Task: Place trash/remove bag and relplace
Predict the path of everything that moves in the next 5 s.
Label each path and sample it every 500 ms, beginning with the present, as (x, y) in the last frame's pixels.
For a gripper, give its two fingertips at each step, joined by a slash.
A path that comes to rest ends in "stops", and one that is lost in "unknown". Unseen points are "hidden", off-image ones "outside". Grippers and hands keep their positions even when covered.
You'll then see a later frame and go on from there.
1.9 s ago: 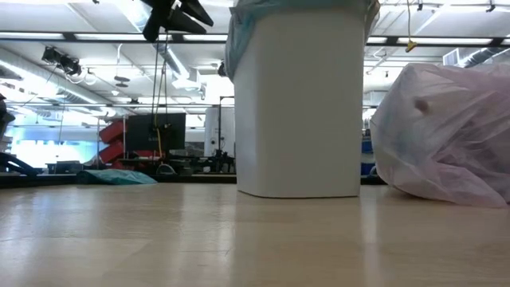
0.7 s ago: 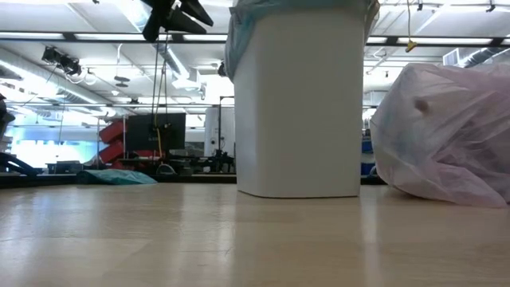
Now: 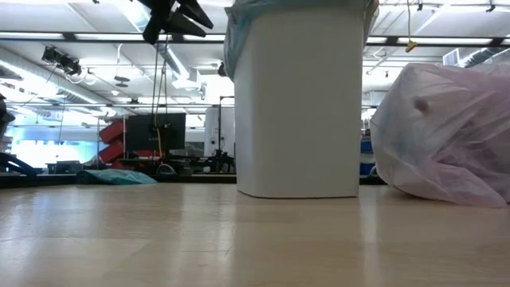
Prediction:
white trash bin: (298, 96) (287, 95) (276, 93) (247, 87) (248, 87) (254, 88) (262, 89) (265, 92) (261, 94) (265, 94) (273, 94)
teal bin liner: (296, 28) (286, 25) (276, 22) (254, 13) (255, 13) (261, 14) (268, 16) (270, 21) (266, 23) (271, 24) (279, 25)
white bin lid: hidden hidden hidden hidden hidden hidden hidden (251, 0) (251, 0) (257, 0) (265, 0)
robot's left gripper: (206, 35)/(213, 27) (205, 39)/(211, 30) (204, 42)/(208, 34) (202, 43)/(206, 33) (203, 38)/(207, 27) (208, 27)/(212, 15) (206, 7)/outside outside outside outside outside
robot's right gripper: outside outside outside outside outside outside outside outside (250, 0)/(250, 0) outside outside

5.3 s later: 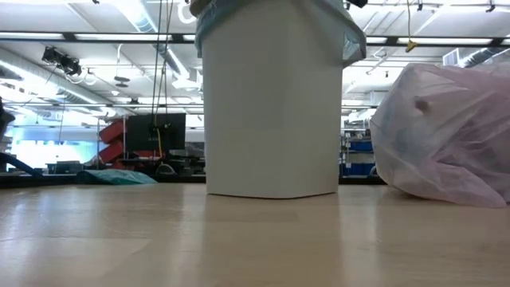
white trash bin: (273, 94) (273, 94) (282, 93) (292, 97) (292, 97) (292, 97) (273, 100) (260, 102) (251, 104) stops
teal bin liner: (279, 25) (279, 25) (290, 26) (299, 32) (299, 32) (299, 32) (278, 38) (265, 41) (256, 43) stops
white bin lid: (265, 0) (265, 0) (278, 0) (287, 1) (287, 1) (287, 1) (269, 2) (258, 4) (252, 5) stops
robot's left gripper: outside outside outside outside (207, 12)/(208, 9) (198, 23)/(198, 20) (205, 25)/(205, 21) (206, 26)/(207, 22) (200, 8)/(199, 4) (181, 7)/(180, 5) (158, 8)/(156, 5)
robot's right gripper: (309, 0)/(309, 0) outside outside outside (385, 6)/(385, 6) (388, 51)/(388, 51) (342, 77)/(342, 77) (301, 92)/(301, 92) (311, 58)/(311, 58) (342, 22)/(342, 22) (369, 24)/(369, 24)

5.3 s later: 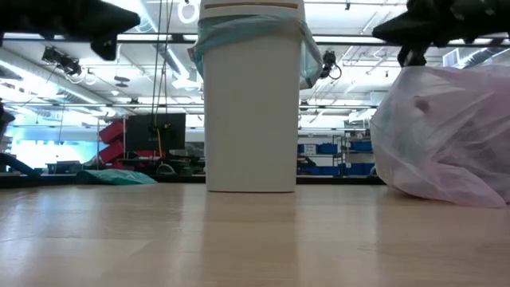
filled pink trash bag: (449, 136) (449, 136) (449, 136) (449, 137) (449, 141) (447, 144) stops
robot's left gripper: (141, 19)/(139, 16) (118, 26)/(115, 23) (116, 22)/(112, 18) (115, 14)/(112, 10) (116, 15)/(113, 12) (118, 18)/(115, 15) (119, 19)/(116, 16) (121, 37)/(117, 34) (133, 68)/(131, 66) stops
robot's right gripper: (373, 31)/(373, 32) (392, 48)/(392, 48) (414, 38)/(414, 38) (401, 62)/(401, 62) (400, 84)/(400, 84) (401, 109)/(401, 109) (399, 110)/(399, 110) (397, 101)/(397, 101) stops

